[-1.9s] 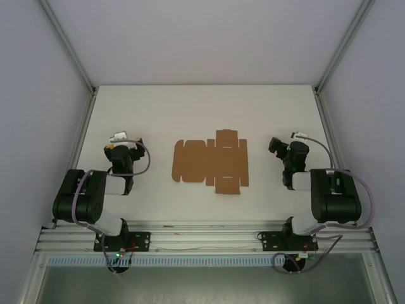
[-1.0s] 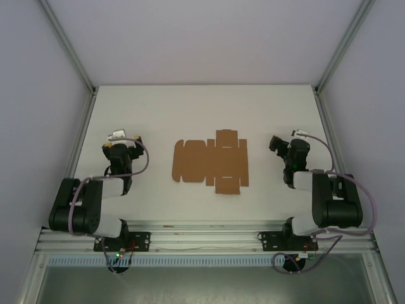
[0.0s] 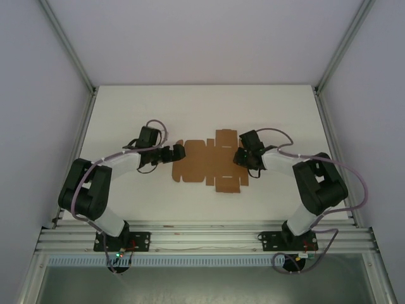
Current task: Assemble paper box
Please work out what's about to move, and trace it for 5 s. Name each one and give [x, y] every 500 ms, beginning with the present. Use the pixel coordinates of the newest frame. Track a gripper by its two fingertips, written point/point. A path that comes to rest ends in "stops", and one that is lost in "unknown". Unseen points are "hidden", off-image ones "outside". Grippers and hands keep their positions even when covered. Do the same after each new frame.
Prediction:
brown cardboard box: [213, 161] [212, 157] [215, 155] [214, 155] [212, 154] [213, 151] [215, 143] [220, 121] [220, 118] [220, 118] [217, 119]
robot's left gripper: [168, 156]/[185, 153] [175, 158]/[190, 154] [185, 150]/[195, 148] [181, 146]/[187, 146] [183, 146]/[188, 145] [182, 151]/[185, 151] [186, 135]/[187, 135] [185, 125]/[185, 125] [181, 127]/[181, 127] [176, 127]/[177, 128] [165, 119]/[175, 125]
robot's right gripper: [234, 158]/[240, 159] [234, 155]/[238, 155] [233, 154]/[238, 154] [234, 154]/[238, 154] [234, 155]/[239, 155] [234, 155]/[239, 155] [240, 146]/[254, 146] [242, 145]/[255, 140] [243, 140]/[252, 132] [247, 136]/[250, 132] [250, 131]/[250, 131]

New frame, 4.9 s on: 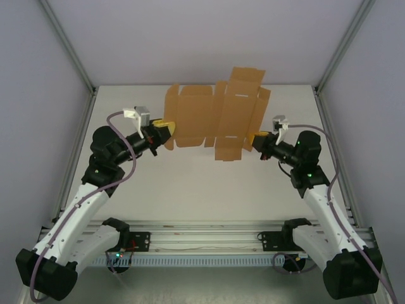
brown cardboard box: [218, 115] [216, 138] [214, 161] [209, 156] [208, 154] [204, 154] [199, 149] [200, 149] [200, 149] [198, 149] [195, 147]
robot's left gripper: [174, 124]/[174, 124] [147, 136]/[169, 136] [157, 129]/[178, 129] [189, 116]/[200, 114] [196, 122]/[203, 120] [200, 122]/[206, 119] [204, 119]/[205, 118] [192, 124]/[202, 120] [147, 144]/[165, 138] [160, 144]/[176, 141] [173, 141]/[183, 139]
robot's right gripper: [249, 134]/[249, 134] [242, 144]/[242, 144] [234, 140]/[234, 140] [224, 130]/[224, 130] [224, 128]/[224, 128] [224, 128]/[224, 127] [223, 132]/[223, 132] [222, 128]/[222, 128] [223, 130]/[223, 130] [222, 130]/[222, 130] [219, 132]/[219, 131]

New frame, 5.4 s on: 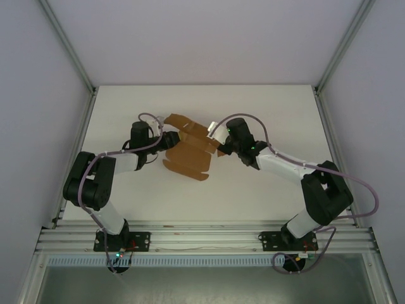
brown cardboard box: [192, 146] [193, 149] [196, 150] [204, 153] [211, 156] [212, 155] [213, 154] [213, 153] [212, 153] [211, 151] [213, 157]
robot's left gripper: [179, 136]/[183, 135] [181, 137]/[181, 137] [164, 137]/[180, 135] [143, 131]/[162, 126] [157, 136]/[173, 131] [178, 141]/[190, 142] [180, 140]/[190, 142] [188, 138]/[195, 141] [194, 138]/[198, 140] [196, 135]/[197, 135] [196, 136]/[196, 136]
robot's right gripper: [217, 133]/[217, 133] [217, 136]/[217, 136] [220, 131]/[220, 131] [217, 132]/[217, 131] [217, 126]/[216, 126] [218, 126]/[218, 126] [221, 129]/[221, 129] [218, 129]/[218, 129] [219, 131]/[219, 131] [220, 133]/[220, 133] [224, 140]/[226, 127]

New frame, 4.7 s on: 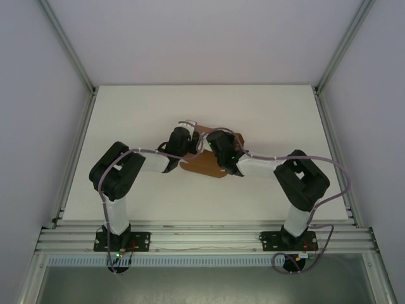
brown cardboard box: [211, 151] [214, 162] [215, 167] [216, 167] [215, 167] [216, 163] [208, 150] [206, 149] [204, 148] [203, 150] [202, 152]
robot's left gripper: [196, 135]/[197, 135] [199, 139]/[199, 140] [207, 148]/[207, 148] [209, 148]/[209, 148] [208, 146]/[212, 150] [213, 141]/[213, 141] [200, 133]/[201, 134] [198, 136]/[199, 136] [194, 131]/[195, 131] [193, 134]/[193, 134] [188, 131]/[189, 131]
robot's right gripper: [220, 134]/[220, 133] [225, 138]/[233, 121] [212, 137]/[218, 125] [210, 144]/[214, 136] [208, 143]/[211, 139] [210, 141]/[215, 135] [226, 138]/[240, 124] [224, 132]/[232, 125] [221, 130]/[221, 129] [221, 133]/[227, 128] [225, 131]/[245, 117]

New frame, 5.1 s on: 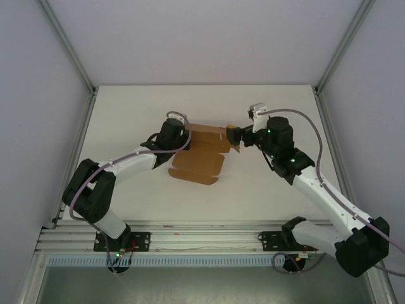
robot's right gripper: [227, 127]/[248, 114] [219, 132]/[238, 122] [217, 125]/[238, 120] [230, 135]/[253, 130] [236, 142]/[259, 139] [226, 140]/[246, 135] [218, 137]/[238, 133] [242, 130]/[264, 125] [233, 138]/[241, 132] [216, 143]/[223, 136] [212, 130]/[218, 125]

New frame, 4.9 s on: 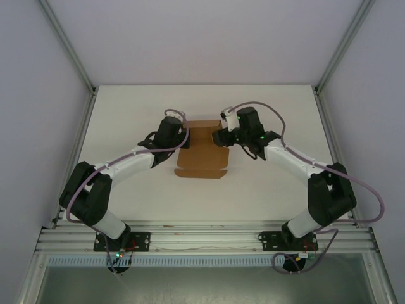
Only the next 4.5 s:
brown cardboard box: [202, 149] [204, 147] [207, 144] [209, 142] [208, 144] [206, 147] [198, 157] [191, 166] [196, 161] [198, 161]
robot's left gripper: [188, 132]/[188, 132] [187, 130]/[187, 130] [189, 131]/[190, 131] [188, 131]/[188, 131] [186, 131]/[187, 131] [188, 133]/[189, 133] [194, 147]/[194, 148] [199, 154]/[199, 155] [199, 152]/[200, 153] [202, 140]/[205, 152]
robot's right gripper: [211, 134]/[219, 128] [218, 119]/[219, 119] [220, 119]/[221, 119] [219, 115]/[220, 114] [210, 125]/[226, 116] [217, 118]/[241, 108] [247, 132]/[272, 128] [252, 139]/[277, 137] stops

